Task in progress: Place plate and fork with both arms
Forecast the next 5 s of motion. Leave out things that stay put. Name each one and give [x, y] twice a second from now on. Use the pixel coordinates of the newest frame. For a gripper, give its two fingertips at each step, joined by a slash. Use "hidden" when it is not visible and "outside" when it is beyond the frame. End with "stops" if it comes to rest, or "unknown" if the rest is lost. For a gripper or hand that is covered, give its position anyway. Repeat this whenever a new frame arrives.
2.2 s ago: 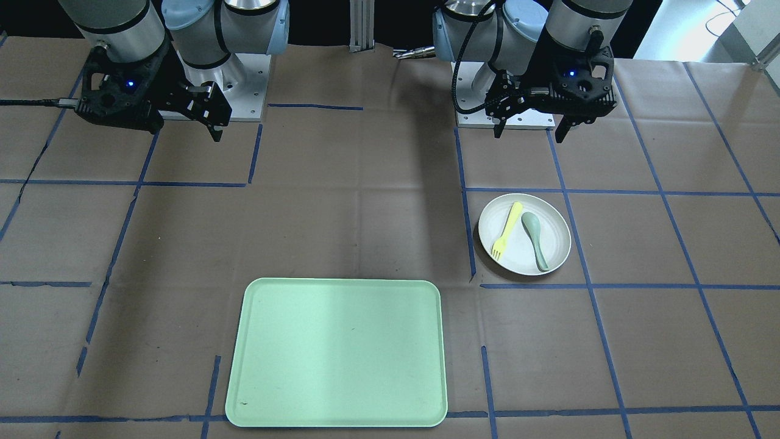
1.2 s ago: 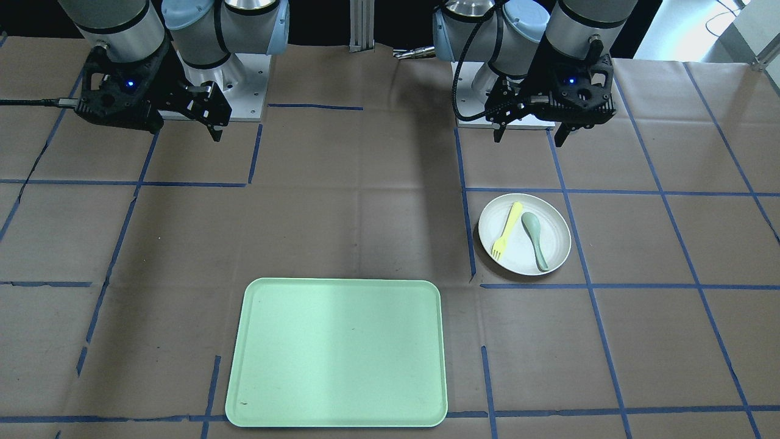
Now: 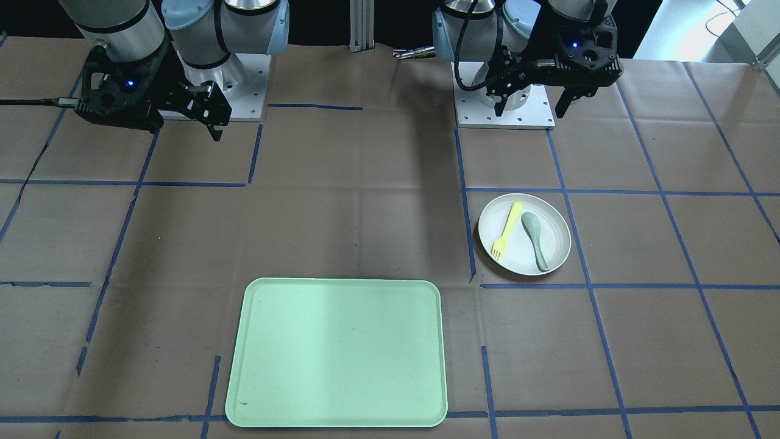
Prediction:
robot's left gripper: [555, 116]/[500, 114] [561, 140]/[510, 134] [588, 176]/[541, 169] [590, 207]/[549, 196] [592, 234]/[555, 220] [588, 241]/[553, 228] [579, 245]/[550, 234] [569, 245]/[553, 238] [564, 243]/[557, 241] stops

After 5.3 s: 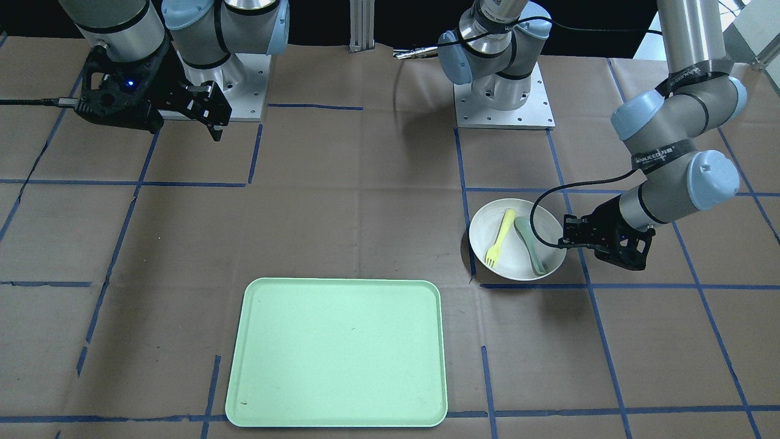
white round plate: [517, 239] [464, 270] [411, 302] [358, 334] [353, 345] [349, 346] stops
yellow plastic fork: [500, 238] [447, 269] [395, 300] [341, 331] [337, 342] [333, 343] stops
grey-green spoon: [529, 244] [479, 276] [429, 308] [377, 339] [371, 349] [367, 350] stops
robot's left gripper: [556, 244]/[555, 244] [523, 259]/[521, 258] [463, 309]/[461, 308] [413, 338]/[411, 338] [405, 350]/[404, 350] [402, 351]/[400, 351] [401, 351]/[391, 348] [431, 332]/[391, 319] [507, 224]/[448, 209] [544, 147]/[483, 135] [524, 146]/[468, 134]
robot's right gripper: [218, 137]/[160, 130] [218, 137]/[160, 130] [218, 137]/[160, 130] [218, 137]/[160, 130] [218, 137]/[160, 130] [218, 137]/[161, 130] [218, 137]/[161, 130] [218, 137]/[161, 130] [218, 137]/[161, 130] [210, 151]/[156, 145] [212, 178]/[164, 172]

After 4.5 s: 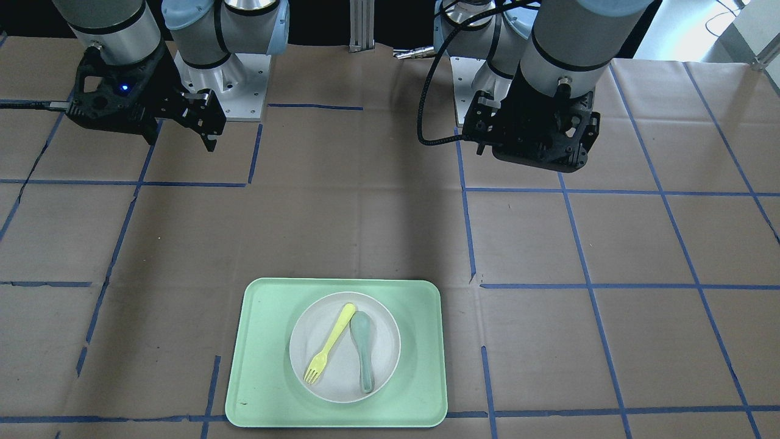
robot's left gripper: [544, 148]/[484, 136] [524, 146]/[468, 134] [532, 140]/[476, 130] stops
robot's right gripper: [210, 151]/[156, 144] [212, 177]/[164, 172] [259, 218]/[210, 214] [324, 277]/[276, 271] [343, 310]/[299, 304] [343, 329]/[305, 323] [342, 332]/[311, 327] [341, 330]/[316, 327] [342, 332]/[318, 328] [342, 336]/[319, 332] [342, 339]/[319, 335]

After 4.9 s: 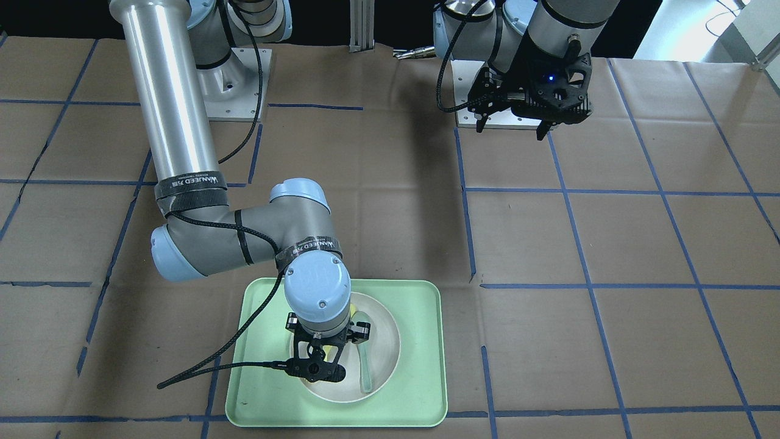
yellow plastic fork: [330, 343] [334, 342] [332, 335] [331, 327] [329, 320] [295, 316] [258, 312] [264, 326] [269, 340] [273, 350] [273, 350]
robot's right gripper: [342, 339]/[319, 335] [341, 339]/[320, 336] [334, 339]/[327, 338] [334, 338]/[330, 338] [332, 322]/[328, 321] [303, 303]/[298, 302] [264, 310]/[259, 310] [270, 332]/[265, 332] [273, 341]/[268, 341] [279, 342]/[259, 341] [277, 340]/[246, 338]

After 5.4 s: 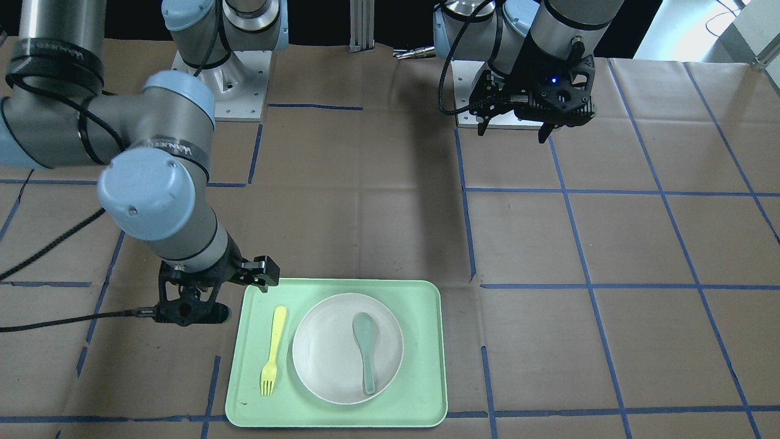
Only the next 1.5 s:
robot's right gripper: [266, 291]/[212, 290] [225, 211]/[167, 209] [219, 156]/[160, 153] [213, 152]/[153, 148]

